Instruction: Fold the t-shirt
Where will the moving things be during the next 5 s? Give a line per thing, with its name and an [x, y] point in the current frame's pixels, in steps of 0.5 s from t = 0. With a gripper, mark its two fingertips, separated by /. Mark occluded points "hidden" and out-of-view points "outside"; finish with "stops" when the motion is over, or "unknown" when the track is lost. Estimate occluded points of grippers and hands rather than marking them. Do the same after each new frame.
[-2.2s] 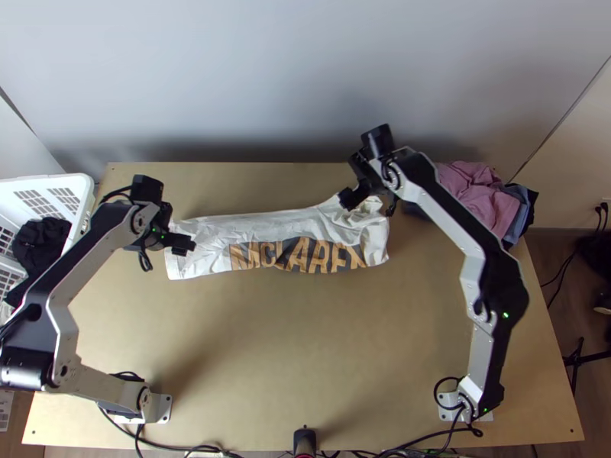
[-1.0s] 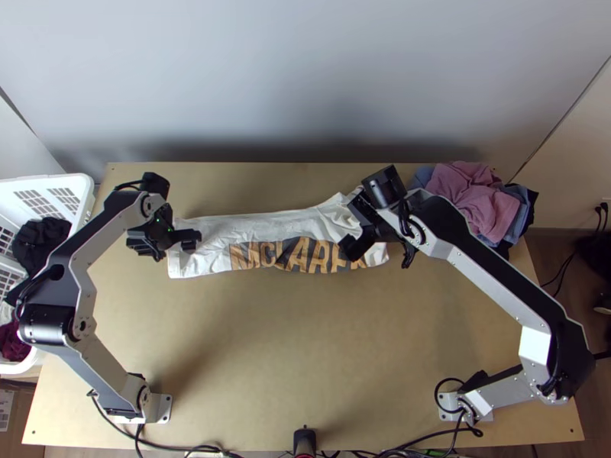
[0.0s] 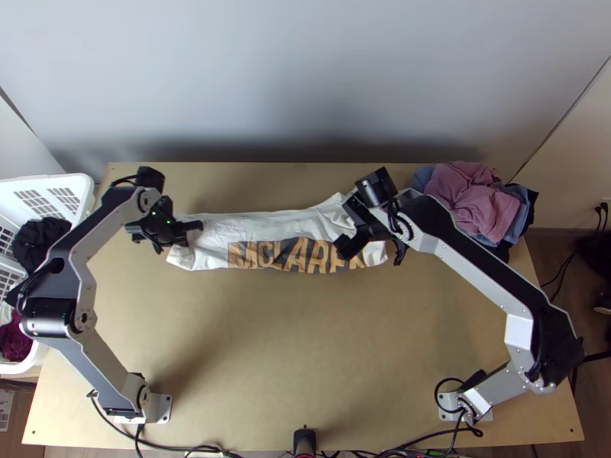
white printed t-shirt: [288, 238] [264, 237] [264, 234] [264, 231] [275, 229] [285, 228] [296, 226] [306, 225] [311, 230] [314, 235] [316, 236]
robot's left gripper: [183, 247]/[185, 247] [160, 243]/[162, 243] [161, 232]/[162, 232] [169, 212]/[171, 212] [191, 201]/[192, 201] [222, 201]/[224, 201] [253, 199]/[255, 199] [296, 202]/[297, 202] [325, 221]/[327, 221] [327, 240]/[345, 247] [283, 224]/[310, 235]
robot's right gripper: [336, 243]/[362, 219] [299, 247]/[322, 222] [272, 252]/[294, 231] [277, 259]/[298, 239] [280, 261]/[301, 243] [292, 230]/[317, 211] [341, 219]/[370, 201] [375, 235]/[406, 219] [385, 243]/[416, 227] [388, 246]/[420, 230] [376, 248]/[406, 230]

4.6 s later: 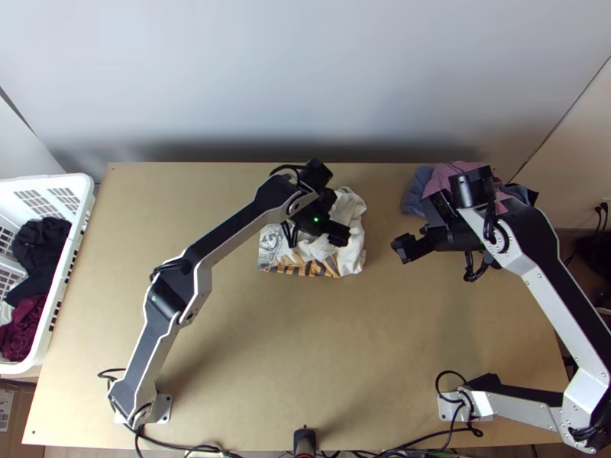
white printed t-shirt: [315, 236] [316, 236] [318, 236] [321, 236] [325, 237] [329, 237] [332, 237] stops
robot's left gripper: [325, 237]/[347, 247] [268, 228]/[295, 239] [234, 245]/[262, 254] [232, 245]/[260, 255] [243, 240]/[270, 249] [247, 238]/[275, 249] [248, 242]/[275, 252] [230, 225]/[260, 233] [182, 229]/[214, 233] [173, 237]/[205, 239] [170, 238]/[202, 240]
robot's right gripper: [388, 246]/[420, 230] [363, 249]/[393, 229] [292, 246]/[316, 222] [298, 253]/[320, 233] [327, 264]/[351, 247] [330, 251]/[356, 235] [335, 226]/[363, 208] [315, 271]/[337, 243] [289, 290]/[305, 258] [286, 290]/[299, 258] [293, 283]/[307, 253]

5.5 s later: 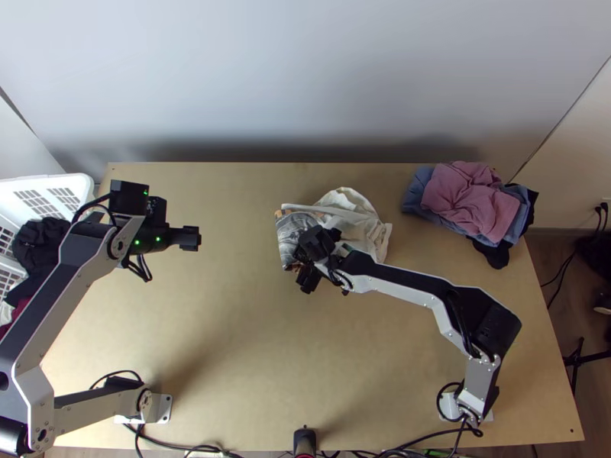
white printed t-shirt: [334, 232] [339, 227] [350, 219] [415, 190] [480, 162] [544, 134] [572, 167] [529, 186] [500, 190] [492, 193] [485, 195]
robot's left gripper: [167, 236]/[200, 239] [166, 237]/[199, 239] [169, 238]/[201, 240] [173, 237]/[205, 240] [170, 237]/[202, 240] [166, 241]/[198, 245] [161, 246]/[194, 249] [155, 248]/[188, 251] [147, 258]/[181, 259] [140, 273]/[175, 274] [139, 276]/[174, 278]
robot's right gripper: [302, 267]/[317, 238] [308, 255]/[313, 245] [323, 235]/[325, 232] [356, 176]/[360, 173] [440, 120]/[445, 119] [567, 104]/[573, 105] [609, 136]/outside [527, 157]/[532, 156] [458, 192]/[462, 190] [428, 204]/[455, 194] [446, 178]/[483, 169]

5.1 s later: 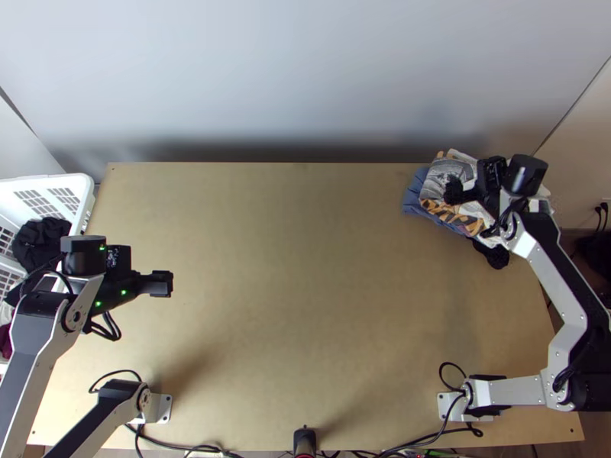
robot's left gripper: [139, 276]/[174, 278] [138, 284]/[172, 284] [135, 287]/[170, 288] [132, 282]/[167, 282] [126, 283]/[163, 284] [108, 276]/[148, 279] [97, 285]/[139, 288] [115, 282]/[154, 285] [129, 292]/[164, 295] stops
robot's right gripper: [448, 174]/[486, 165] [452, 176]/[485, 172] [451, 197]/[480, 194] [464, 182]/[496, 181] [484, 144]/[522, 143] [459, 178]/[501, 177] [460, 239]/[506, 232] [433, 273]/[474, 261] [415, 292]/[451, 276] [413, 296]/[448, 279] [413, 297]/[449, 279]

